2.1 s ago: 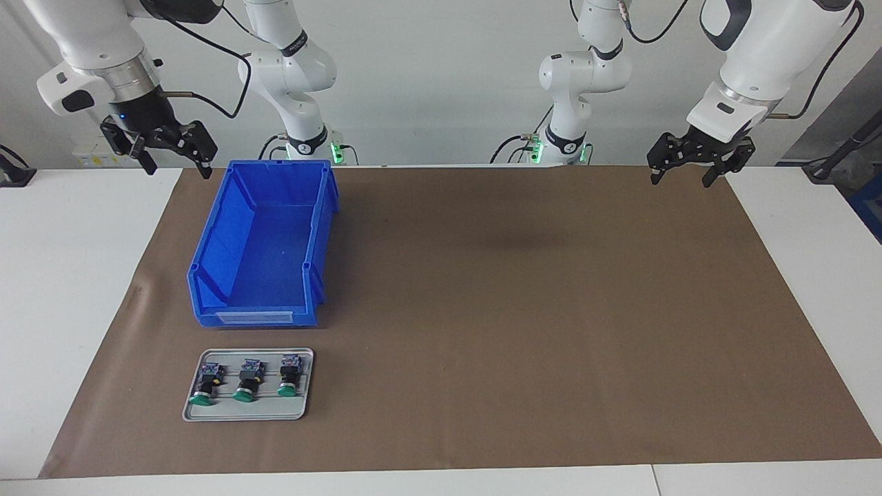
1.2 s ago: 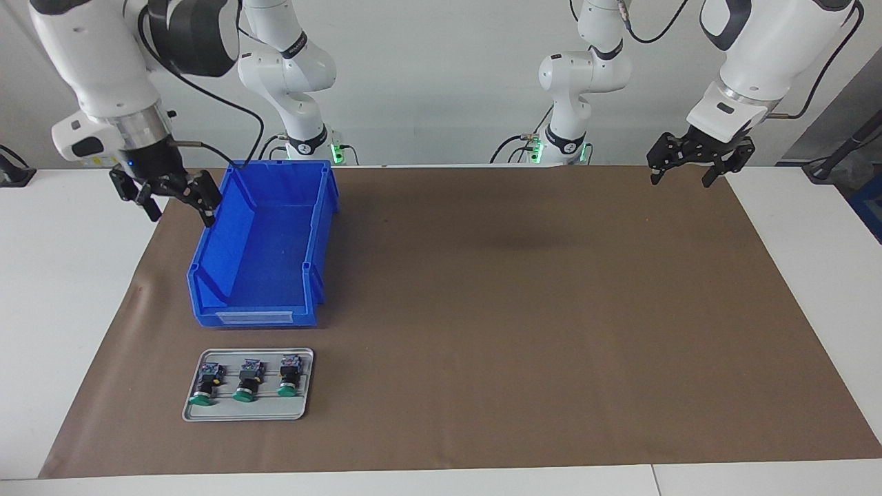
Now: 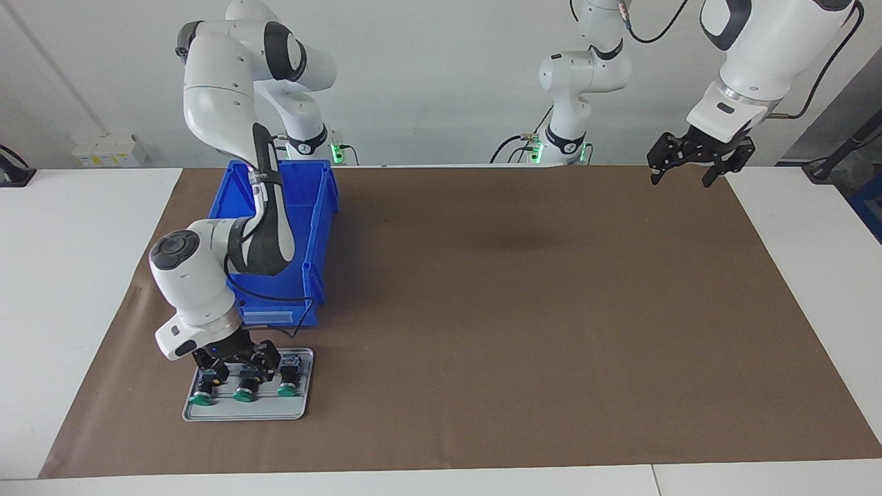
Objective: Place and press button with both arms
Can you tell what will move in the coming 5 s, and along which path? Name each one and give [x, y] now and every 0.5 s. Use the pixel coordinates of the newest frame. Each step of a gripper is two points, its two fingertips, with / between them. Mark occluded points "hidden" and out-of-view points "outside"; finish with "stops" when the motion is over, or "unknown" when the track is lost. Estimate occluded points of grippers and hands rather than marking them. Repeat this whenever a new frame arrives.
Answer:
green push button: [249, 380] [244, 376] [239, 371] [256, 355] [335, 306] [439, 285] [497, 283] [516, 283] stops
robot's right gripper: [227, 378]/[269, 378] [237, 374]/[270, 374] [236, 377]/[254, 376] [232, 338]/[252, 341] [342, 294]/[355, 307] [456, 278]/[461, 292] [520, 282]/[524, 294] [523, 280]/[528, 291] [517, 282]/[524, 297] [510, 258]/[528, 282] [401, 268]/[433, 291]

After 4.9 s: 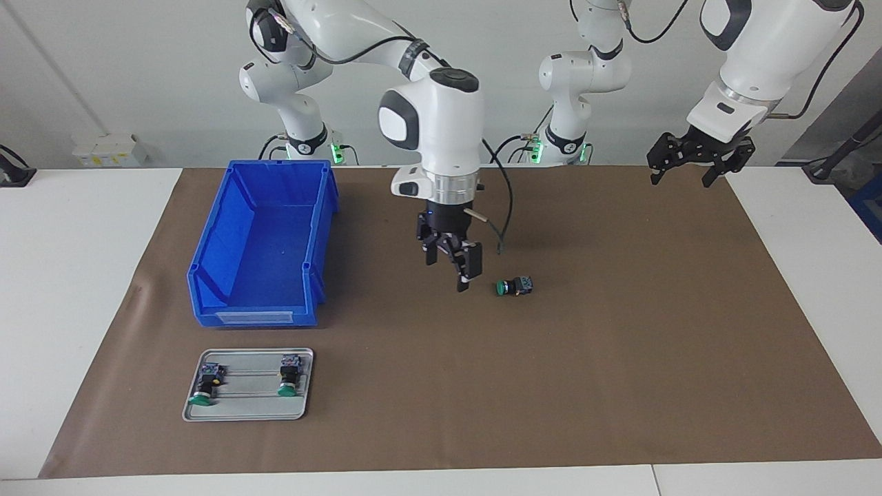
green push button: [514, 287] [514, 287] [514, 287] [514, 287] [514, 287] [514, 287] [513, 288] [513, 289] [514, 290] [527, 292] [546, 294]
robot's left gripper: [658, 180]/[706, 181] [644, 185]/[694, 196] [592, 213]/[637, 232] [537, 244]/[567, 270] [522, 259]/[543, 287] [512, 277]/[527, 304] [493, 278]/[504, 303] [495, 278]/[504, 302] [500, 285]/[505, 299] [516, 294]/[523, 308] [537, 289]/[545, 303]
robot's right gripper: [426, 266]/[455, 290] [253, 266]/[294, 283] [167, 205]/[216, 218] [165, 184]/[216, 191] [182, 180]/[234, 184] [180, 176]/[232, 180] [183, 167]/[234, 171] [189, 164]/[240, 168] stops

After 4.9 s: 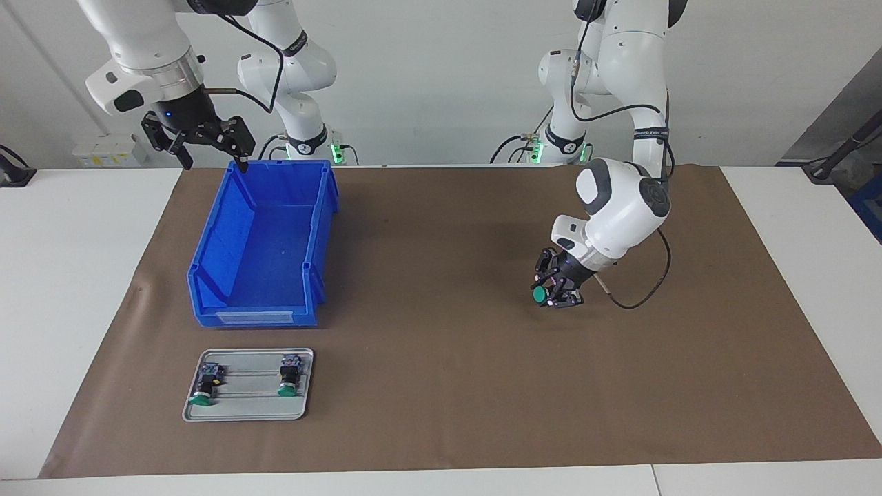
green push button: [547, 295] [539, 289] [530, 283] [521, 276] stops
robot's left gripper: [536, 291]/[543, 305] [526, 281]/[533, 296] [520, 281]/[530, 295] [513, 268]/[522, 283] [516, 266]/[524, 280] [515, 265]/[525, 281] [517, 259]/[535, 287] [525, 258]/[543, 286] [564, 250]/[580, 279] [595, 237]/[614, 269] [621, 244]/[629, 255]

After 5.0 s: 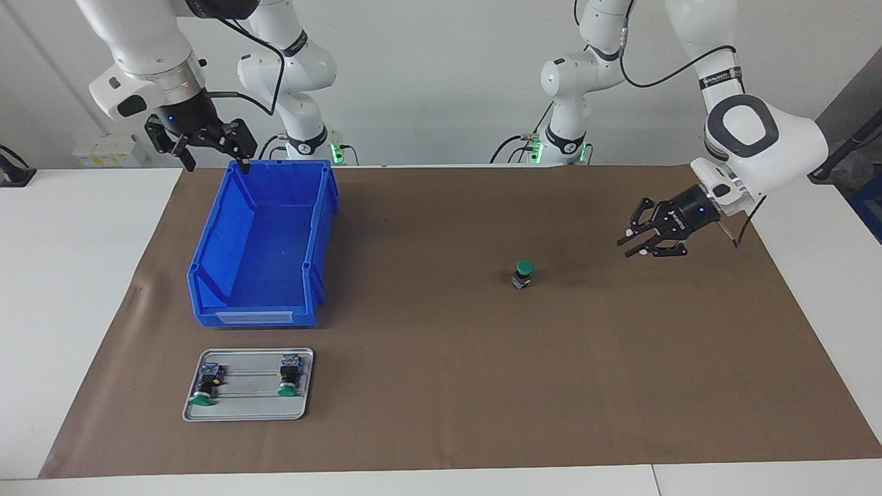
robot's left gripper: [621, 243]/[630, 255] [623, 248]/[624, 248] [586, 248]/[586, 248] [535, 253]/[536, 253] [531, 272]/[531, 273] [530, 269]/[530, 269] [552, 260]/[567, 264] [596, 252]/[637, 259] [638, 208]/[685, 212] [648, 194]/[696, 196] [650, 193]/[698, 193]
robot's right gripper: [194, 168]/[245, 171] [194, 168]/[245, 171] [194, 168]/[245, 171] [194, 168]/[245, 171] [194, 169]/[245, 172] [194, 170]/[245, 173] [195, 170]/[246, 174] [227, 172]/[276, 176] [351, 191]/[398, 188] [477, 216]/[518, 202] [512, 273]/[547, 258]

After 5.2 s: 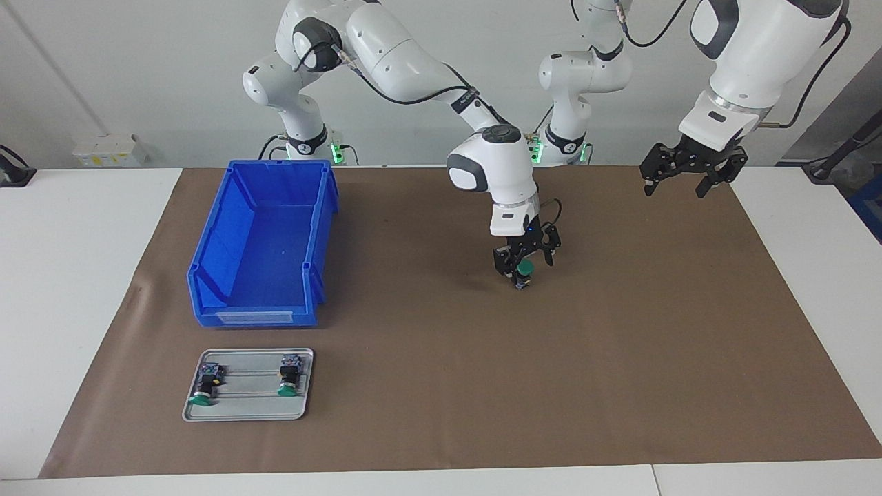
green push button: [522, 274] [522, 274] [521, 275] [489, 274] [411, 266] [283, 276] [260, 280] stops
robot's right gripper: [516, 283]/[549, 267] [512, 285]/[543, 268] [519, 285]/[531, 277] [516, 286]/[529, 279] [401, 276]/[420, 271] [239, 287]/[258, 282] [254, 289]/[270, 285] [256, 283]/[271, 280] [254, 280]/[276, 275] [236, 278]/[278, 268] [204, 260]/[253, 252]

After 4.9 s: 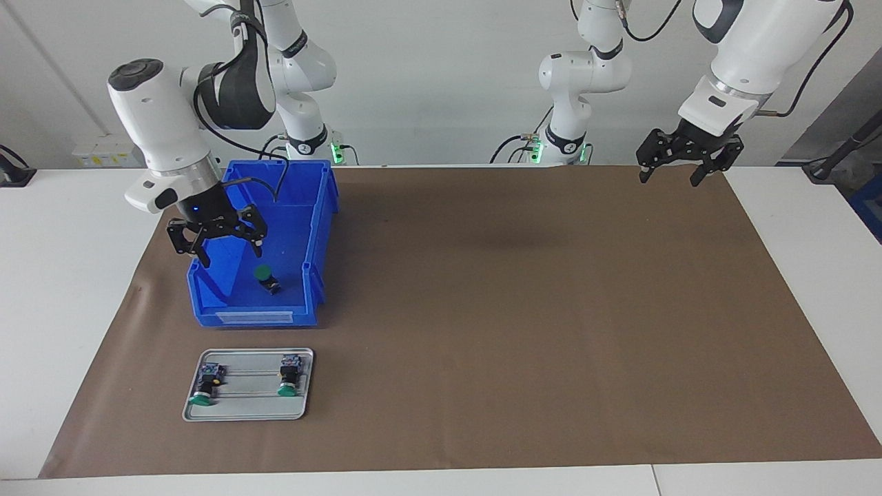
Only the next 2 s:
robot's right gripper: [209, 265]/[257, 255] [166, 205]/[218, 208] [148, 166]/[198, 173] [162, 165]/[214, 168] [171, 168]/[223, 170]

